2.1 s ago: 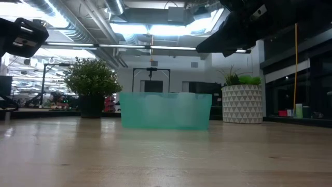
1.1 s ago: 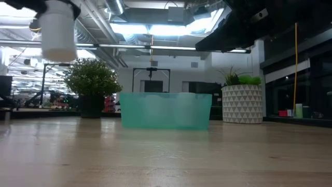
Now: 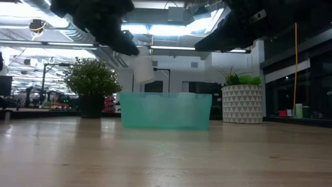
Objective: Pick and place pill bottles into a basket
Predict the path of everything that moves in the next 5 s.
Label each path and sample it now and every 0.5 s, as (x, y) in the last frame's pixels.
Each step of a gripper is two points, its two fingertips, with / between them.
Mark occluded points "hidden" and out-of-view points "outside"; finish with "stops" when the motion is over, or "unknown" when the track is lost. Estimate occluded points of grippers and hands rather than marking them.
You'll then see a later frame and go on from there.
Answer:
white pill bottle: (143, 65) (150, 84) (151, 98) (151, 104) (150, 106) (150, 108) stops
robot's left gripper: (141, 56)/(137, 53) (150, 73)/(146, 72) (151, 87)/(148, 87) (151, 92)/(148, 93) (150, 93)/(147, 93) (152, 92)/(148, 92) (147, 59)/(141, 56) (111, 27)/(110, 27) (89, 34)/(89, 34) (81, 37)/(81, 37) (84, 41)/(84, 41)
robot's right gripper: (195, 47)/(195, 47) (196, 51)/(196, 51) (196, 51)/(196, 51) (196, 52)/(196, 52) (196, 52)/(196, 52) (196, 52)/(196, 52) (196, 52)/(196, 52) (199, 56)/(198, 57) (197, 51)/(197, 51) (191, 30)/(191, 30) (229, 19)/(229, 19)

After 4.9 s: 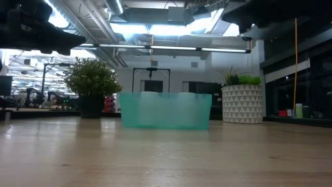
robot's left gripper: (84, 40)/(84, 40) (85, 43)/(85, 42) (89, 44)/(89, 44) (90, 49)/(90, 49) stops
robot's right gripper: (222, 16)/(222, 16) (254, 20)/(254, 20) (261, 34)/(261, 34) (261, 34)/(261, 34) (261, 34)/(261, 34) (261, 34)/(261, 34) (263, 30)/(262, 30) (281, 38)/(280, 38) stops

